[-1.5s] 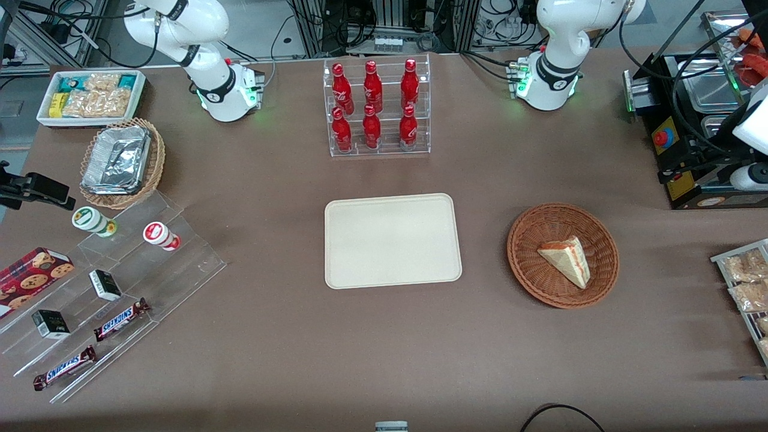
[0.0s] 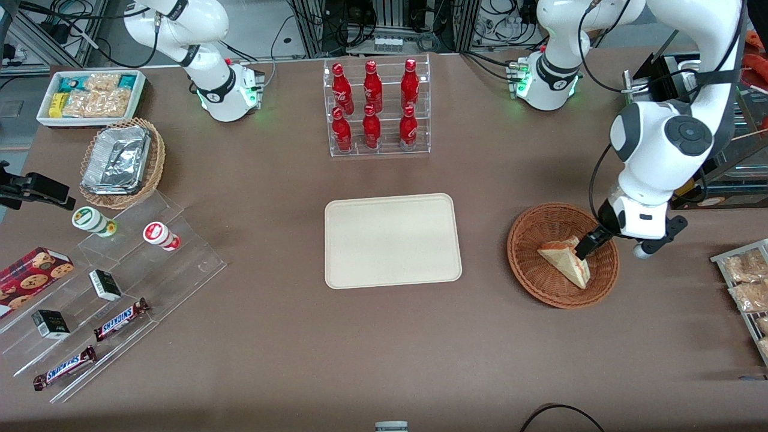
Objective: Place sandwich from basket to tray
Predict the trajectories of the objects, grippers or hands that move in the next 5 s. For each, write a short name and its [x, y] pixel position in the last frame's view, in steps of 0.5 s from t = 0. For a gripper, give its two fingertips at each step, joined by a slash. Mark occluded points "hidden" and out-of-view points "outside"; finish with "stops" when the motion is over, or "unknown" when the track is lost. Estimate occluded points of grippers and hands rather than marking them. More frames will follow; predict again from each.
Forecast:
triangular sandwich: [568, 259] [568, 259] [570, 257] [576, 252] [545, 239] [464, 235] [404, 234] [392, 233] stops
gripper: [580, 257]/[604, 237] [565, 262]/[587, 243] [557, 267]/[573, 253] [571, 251]/[579, 245] [543, 231]/[550, 228] [458, 216]/[466, 215] [401, 217]/[408, 217] [388, 223]/[394, 223] [386, 226]/[399, 226] [379, 224]/[412, 222] [404, 204]/[442, 196]

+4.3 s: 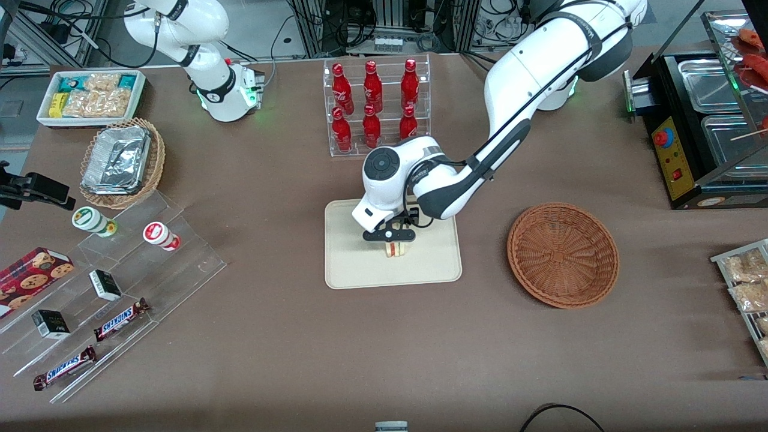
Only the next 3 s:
gripper: [380, 227]/[406, 226] [385, 211]/[421, 206] [445, 189]/[488, 180] [535, 162]/[585, 158] [637, 163]/[688, 165] [636, 180]/[688, 182] [660, 183]/[714, 183]

